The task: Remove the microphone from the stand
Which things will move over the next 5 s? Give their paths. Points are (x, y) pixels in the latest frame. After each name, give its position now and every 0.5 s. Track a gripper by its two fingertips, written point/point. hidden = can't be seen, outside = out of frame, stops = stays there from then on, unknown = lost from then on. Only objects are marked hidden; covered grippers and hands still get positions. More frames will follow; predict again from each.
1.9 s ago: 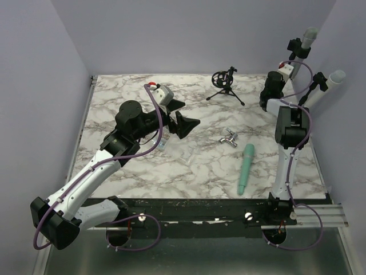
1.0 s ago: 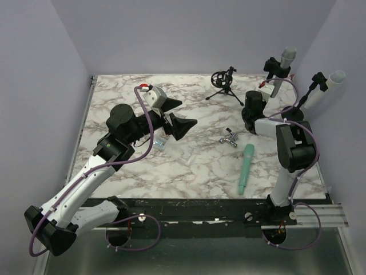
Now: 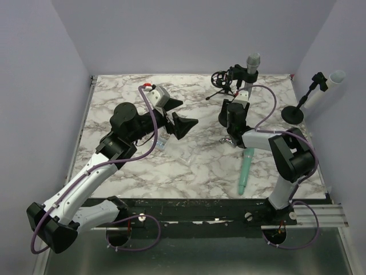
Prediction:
silver microphone: (250, 77) (250, 77) (250, 77) hidden hidden (251, 76) (244, 75) (242, 75) (240, 75) (235, 75) (229, 76)
black round-base stand with cup holder: (234, 96) (234, 96) (234, 96) (234, 96) (234, 96) (234, 96) (231, 95) (230, 95) (229, 95) (224, 96) (218, 98)
robot's left gripper: (183, 102)/(198, 119) (184, 102)/(199, 119) (185, 103)/(200, 119) (185, 104)/(200, 119) (189, 104)/(204, 118) (203, 87)/(218, 100) (215, 72)/(229, 87) (216, 75)/(228, 90) (207, 67)/(218, 83) (210, 71)/(220, 88) (209, 72)/(218, 88)
robot's right gripper: (226, 107)/(238, 109) (233, 98)/(254, 102) (242, 58)/(265, 65) (238, 64)/(259, 67) (243, 61)/(255, 63) (244, 62)/(256, 62) (235, 65)/(246, 62) (233, 66)/(244, 62) (230, 66)/(241, 62) (228, 65)/(238, 62) (221, 66)/(231, 63)

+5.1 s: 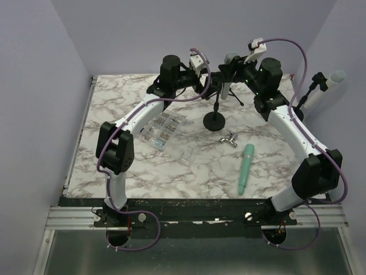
silver microphone: (228, 76) (223, 77) (220, 73) (247, 45) (256, 82) (249, 120) (260, 142) (264, 157) (262, 166) stops
black round-base stand with cup holder: (217, 98) (213, 100) (208, 96) stops
robot's left gripper: (209, 71)/(219, 87) (210, 69)/(219, 83) (209, 73)/(212, 78) (205, 70)/(213, 81) (200, 67)/(212, 80) (185, 70)/(201, 80) (171, 90)/(188, 101) (167, 91)/(186, 102) stops
robot's right gripper: (219, 66)/(229, 63) (214, 67)/(224, 64) (215, 62)/(225, 60) (241, 31)/(255, 31) (255, 67)/(268, 70) (242, 104)/(254, 107) (259, 123)/(271, 126) (263, 143)/(274, 146) (259, 149)/(269, 153) (259, 151)/(269, 155) (257, 151)/(268, 155)

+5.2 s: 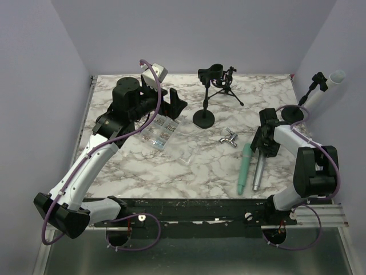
black round-base stand with cup holder: (207, 96) (207, 96) (207, 96) (207, 96) (207, 96) (207, 96) (207, 97) (208, 98) (208, 102) (209, 106) (225, 102)
robot's right gripper: (256, 151)/(269, 156) (256, 145)/(273, 153) (254, 127)/(272, 136) (219, 94)/(227, 104) (207, 72)/(211, 85) (209, 71)/(211, 79) (211, 74)/(213, 81) (213, 77)/(214, 83) (211, 82)/(213, 88) (210, 90)/(213, 96) (230, 84)/(232, 91)

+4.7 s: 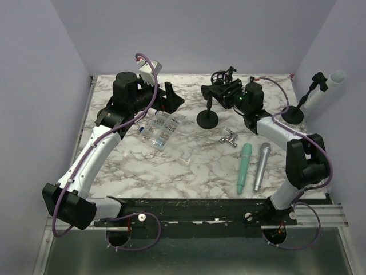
black round-base stand with cup holder: (210, 106) (234, 99) (250, 94) (261, 88) (261, 86) (263, 87) (268, 87) stops
robot's right gripper: (213, 89)/(215, 96) (240, 83)/(242, 90) (257, 78)/(259, 85) (263, 68)/(265, 76) (260, 67)/(266, 79) (263, 71)/(272, 85) (270, 78)/(282, 92) (296, 76)/(312, 92) (297, 97)/(309, 108) (299, 97)/(308, 106) (302, 92)/(309, 98)

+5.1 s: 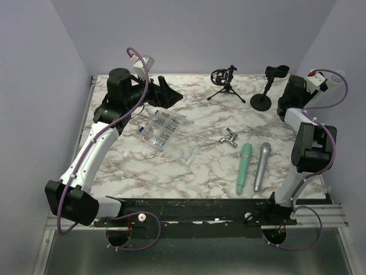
white microphone: (324, 89) (323, 90) (323, 92) (310, 94) (285, 90) (259, 82) (256, 83) stops
black round-base stand with spring clip: (304, 100) (303, 100) (303, 101) (290, 104) (266, 104) (241, 99) (238, 101) stops
robot's left gripper: (167, 91)/(182, 95) (168, 91)/(183, 95) (167, 91)/(182, 95) (168, 91)/(182, 95) (168, 91)/(183, 95) (168, 91)/(183, 95) (168, 91)/(182, 95) (168, 91)/(182, 95) (169, 92)/(183, 96) (172, 94)/(185, 98) (192, 108)/(204, 122)
robot's right gripper: (302, 91)/(308, 97) (304, 90)/(311, 95) (307, 91)/(310, 93) (299, 97)/(301, 99) (262, 95)/(264, 96) (238, 91)/(240, 91) (233, 93)/(246, 94) (243, 83)/(263, 88) (258, 67)/(278, 75) (251, 71)/(269, 76) (253, 70)/(264, 72)

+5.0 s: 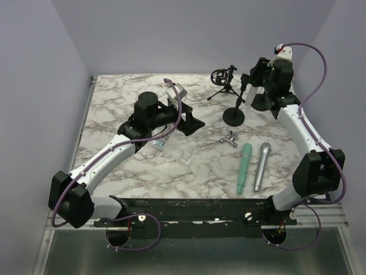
white microphone: (256, 84) (253, 85) (246, 88) (238, 90) (231, 90) (229, 86) (236, 80) (253, 77) (252, 93) (240, 124) (221, 154)
black round-base stand with spring clip: (238, 101) (237, 102) (231, 104) (224, 107) (217, 108) (213, 107) stops
robot's left gripper: (192, 108)/(204, 122) (208, 83)/(219, 99) (211, 81)/(220, 96) (214, 80)/(223, 95) (213, 81)/(222, 97) (216, 84)/(217, 87) (214, 83)/(216, 86) (210, 80)/(220, 93) (199, 78)/(213, 90) (179, 88)/(195, 100) (178, 98)/(195, 111)
robot's right gripper: (253, 70)/(264, 72) (247, 73)/(258, 73) (240, 74)/(250, 75) (236, 76)/(245, 76) (223, 77)/(232, 77) (219, 76)/(228, 76) (231, 62)/(242, 63) (248, 62)/(261, 64) (247, 77)/(260, 80) (234, 109)/(245, 111) (216, 140)/(223, 145)

